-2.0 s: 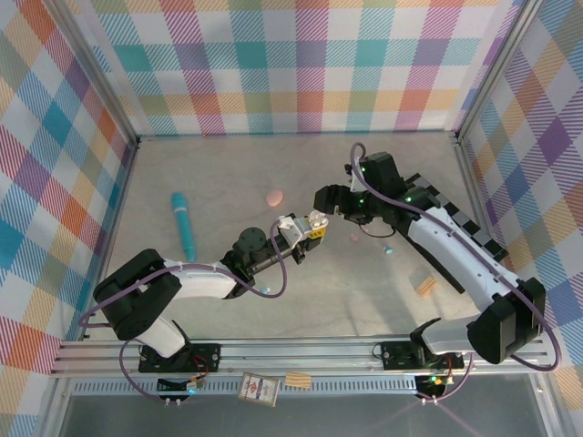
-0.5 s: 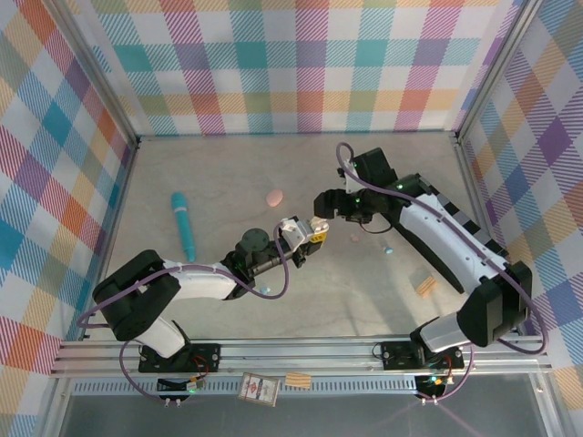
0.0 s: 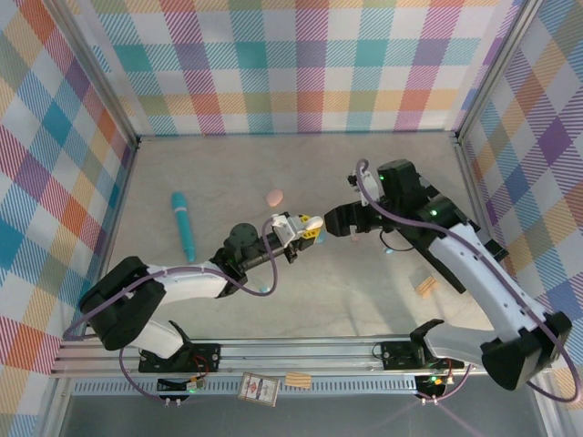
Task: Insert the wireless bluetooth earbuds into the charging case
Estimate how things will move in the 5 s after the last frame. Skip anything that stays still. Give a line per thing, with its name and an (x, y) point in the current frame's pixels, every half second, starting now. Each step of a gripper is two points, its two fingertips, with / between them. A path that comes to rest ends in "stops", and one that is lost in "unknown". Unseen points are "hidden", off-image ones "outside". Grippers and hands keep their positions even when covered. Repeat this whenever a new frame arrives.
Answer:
white charging case: (313, 223) (313, 244) (313, 245) (316, 238) (318, 232) (324, 208) (309, 207) stops
robot's left gripper: (315, 222)/(318, 228) (316, 243)/(317, 250) (314, 250)/(314, 257) (315, 246)/(315, 253) (300, 228)/(310, 264) (276, 230)/(294, 261) (274, 230)/(293, 260) (270, 229)/(290, 258) (260, 223)/(282, 246) stops
robot's right gripper: (325, 222)/(348, 214) (321, 255)/(323, 231) (313, 256)/(313, 239) (311, 251)/(311, 245) (320, 241)/(321, 235) (322, 208)/(326, 207) (303, 205)/(308, 206) (308, 201)/(329, 200) (312, 230)/(329, 210) (314, 244)/(325, 226) (317, 241)/(323, 232)

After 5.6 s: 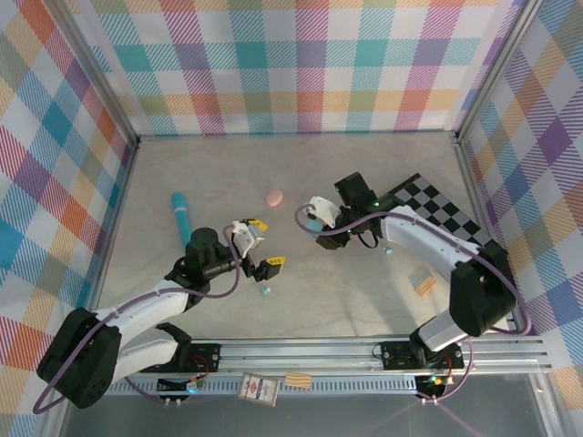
blue charging case: (314, 229) (304, 246) (298, 250) (296, 251) (296, 252) (296, 252) (296, 251) (296, 250) (297, 249) stops
robot's left gripper: (268, 229)/(284, 257) (291, 239)/(297, 270) (299, 247)/(301, 273) (301, 253)/(301, 267) (301, 252)/(302, 266) (301, 254)/(302, 265) (301, 252)/(302, 264) (300, 252)/(301, 264) (300, 254)/(301, 265) (298, 250)/(299, 261) (299, 247)/(299, 258)
robot's right gripper: (318, 240)/(323, 230) (312, 260)/(314, 248) (307, 262)/(307, 250) (305, 262)/(305, 250) (305, 263)/(305, 251) (304, 264)/(305, 248) (304, 261)/(306, 243) (307, 256)/(310, 238) (308, 245)/(316, 222) (322, 227)/(342, 200) (376, 224)/(395, 234)

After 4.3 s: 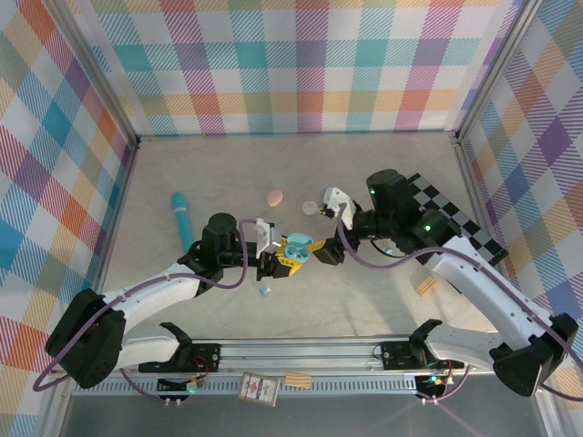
blue earbud: (388, 249) (388, 249) (388, 249) (388, 249) (387, 250) (383, 249) (380, 246) (376, 248) (363, 247) (349, 246) (331, 243)
robot's left gripper: (300, 252)/(301, 263) (298, 247)/(299, 259) (299, 247)/(299, 258) (298, 247)/(299, 258) (298, 248)/(299, 259) (298, 249)/(299, 260) (298, 249)/(299, 261) (298, 250)/(299, 261) (298, 250)/(299, 261) (295, 244)/(298, 254) (294, 238)/(299, 248)
robot's right gripper: (310, 246)/(320, 213) (358, 210)/(385, 209) (385, 236)/(395, 247) (387, 239)/(394, 249) (385, 242)/(392, 252) (383, 242)/(388, 249) (381, 243)/(384, 248) (379, 245)/(382, 248) (360, 249)/(364, 252) (350, 245)/(354, 247) (332, 235)/(336, 236)

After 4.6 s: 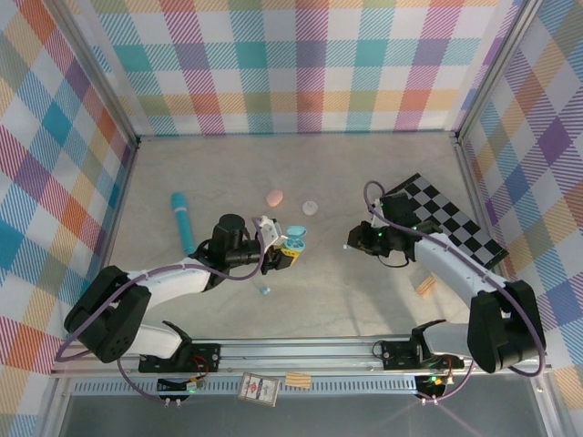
blue charging case: (295, 239) (296, 236) (296, 234) (296, 233) (297, 233) (297, 233) (286, 225) (260, 204) (237, 187) (220, 177) (220, 176)
blue earbud: (346, 246) (327, 242) (307, 239) hidden hidden hidden (287, 229) (263, 208) (241, 191) (224, 179) (224, 179)
robot's left gripper: (294, 243)/(298, 252) (294, 237)/(299, 247) (295, 236)/(300, 246) (295, 237)/(300, 247) (295, 236)/(300, 246) (296, 234)/(301, 244) (289, 231)/(295, 240) (260, 208)/(267, 215) (234, 187)/(242, 192) (222, 182)/(230, 186) (221, 180)/(230, 184)
robot's right gripper: (348, 242)/(352, 244) (326, 235)/(330, 236) (303, 237)/(307, 238) (296, 231)/(301, 232) (292, 231)/(296, 232) (289, 231)/(296, 232) (301, 234)/(314, 234) (285, 275)/(296, 263) (254, 293)/(260, 277) (258, 293)/(264, 279) (259, 293)/(264, 282)

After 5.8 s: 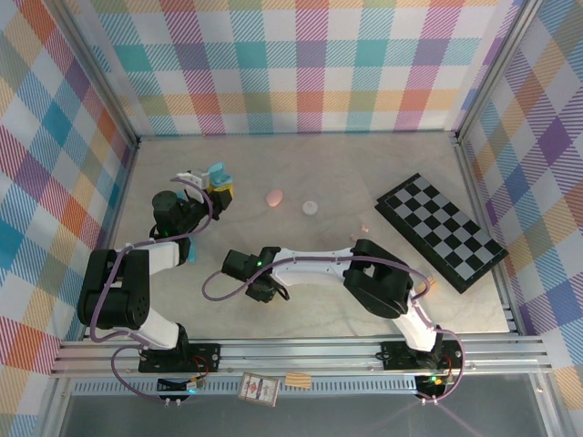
blue charging case: (220, 175) (220, 176) (220, 176) (220, 176) (220, 175) (219, 175) (219, 175) (219, 174) (230, 182) (249, 195) (268, 209)
blue earbud: (224, 178) (224, 179) (225, 179) (225, 179) (225, 179) (224, 178) (223, 177) (223, 177) (234, 185) (253, 199) (271, 213)
robot's left gripper: (222, 181)/(230, 185) (222, 182)/(230, 186) (223, 182)/(231, 186) (223, 182)/(231, 186) (222, 181)/(231, 185) (222, 181)/(230, 185) (221, 180)/(229, 184) (221, 180)/(229, 184) (221, 180)/(229, 184) (228, 186)/(236, 190) (269, 212)/(276, 219)
robot's right gripper: (264, 291)/(269, 281) (262, 290)/(267, 281) (262, 290)/(269, 279) (259, 299)/(269, 287) (260, 307)/(270, 295) (256, 298)/(266, 286) (255, 301)/(264, 291) (257, 302)/(263, 296) (260, 299)/(264, 295) (278, 279)/(283, 275) (298, 240)/(303, 236)

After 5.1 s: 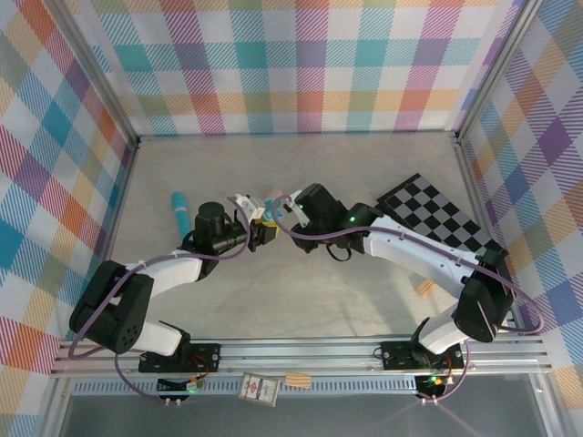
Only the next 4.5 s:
blue charging case: (271, 211) (279, 217) (284, 222) (284, 221) (284, 221) (283, 220) (283, 219) (282, 217) (280, 213) (278, 209)
blue earbud: (275, 216) (282, 222) (287, 228) hidden hidden hidden hidden (288, 221) hidden hidden
robot's left gripper: (274, 217)/(280, 224) (284, 226)/(288, 235) (285, 229)/(289, 238) (285, 228)/(289, 237) (285, 228)/(289, 238) (286, 225)/(290, 234) (286, 222)/(290, 232) (285, 222)/(289, 232) (284, 215)/(289, 226) (283, 206)/(288, 217)
robot's right gripper: (297, 234)/(302, 230) (295, 220)/(300, 216) (292, 223)/(297, 219) (289, 226)/(293, 222) (286, 227)/(294, 220) (285, 228)/(294, 219) (292, 214)/(309, 204) (282, 202)/(302, 194) (287, 213)/(305, 208) (278, 204)/(286, 211)

